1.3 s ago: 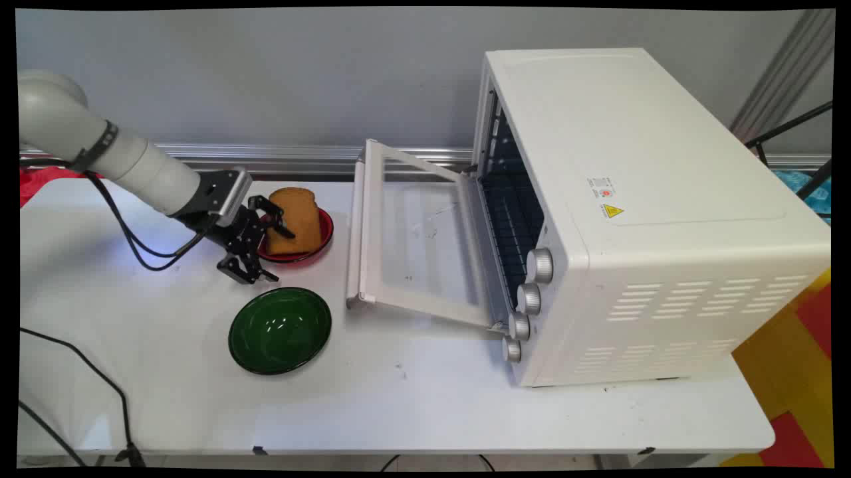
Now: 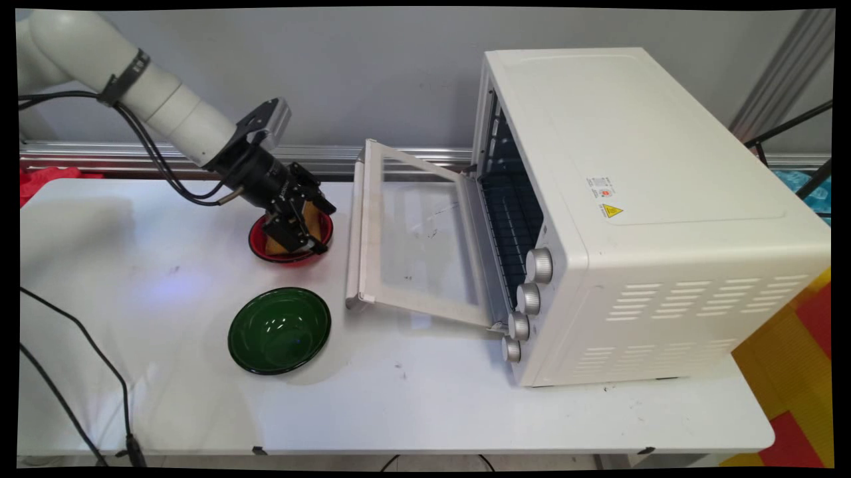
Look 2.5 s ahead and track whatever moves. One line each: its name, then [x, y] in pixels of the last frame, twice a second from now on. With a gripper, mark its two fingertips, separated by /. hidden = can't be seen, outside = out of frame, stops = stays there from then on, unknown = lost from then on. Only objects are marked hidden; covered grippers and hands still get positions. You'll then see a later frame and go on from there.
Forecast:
white oven door with glass window: [420, 235] [420, 235] [420, 235] [421, 233] [428, 226] [444, 210]
black robot gripper: [334, 210]/[324, 250] [338, 229]/[334, 244] [344, 242]/[340, 247] [357, 243]/[353, 249] [374, 231]/[372, 236] [395, 198]/[394, 203]

